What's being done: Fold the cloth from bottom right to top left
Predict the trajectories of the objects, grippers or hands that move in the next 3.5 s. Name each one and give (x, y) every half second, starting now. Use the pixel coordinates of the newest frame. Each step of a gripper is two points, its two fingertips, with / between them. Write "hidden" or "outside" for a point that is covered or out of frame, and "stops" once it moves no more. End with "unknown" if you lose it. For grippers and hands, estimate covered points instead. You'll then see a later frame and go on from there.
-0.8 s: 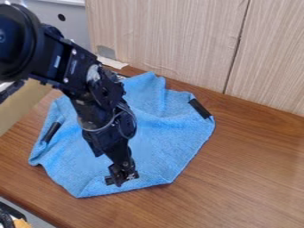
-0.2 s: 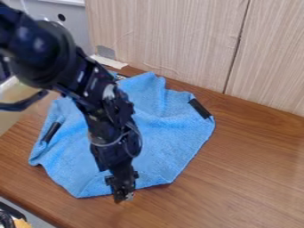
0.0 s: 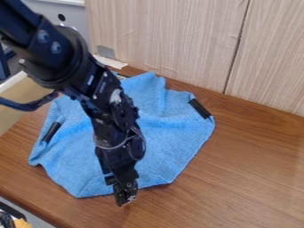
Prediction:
blue cloth: (121, 134) (121, 136) (121, 135) (121, 123) (122, 116) (122, 113) stops
black robot gripper: (108, 177)/(124, 204) (116, 188)/(129, 201) (120, 188)/(131, 196) (121, 152)/(132, 157) (113, 127)/(123, 130) (104, 109)/(112, 112) (95, 96)/(107, 103) (87, 92)/(109, 108)

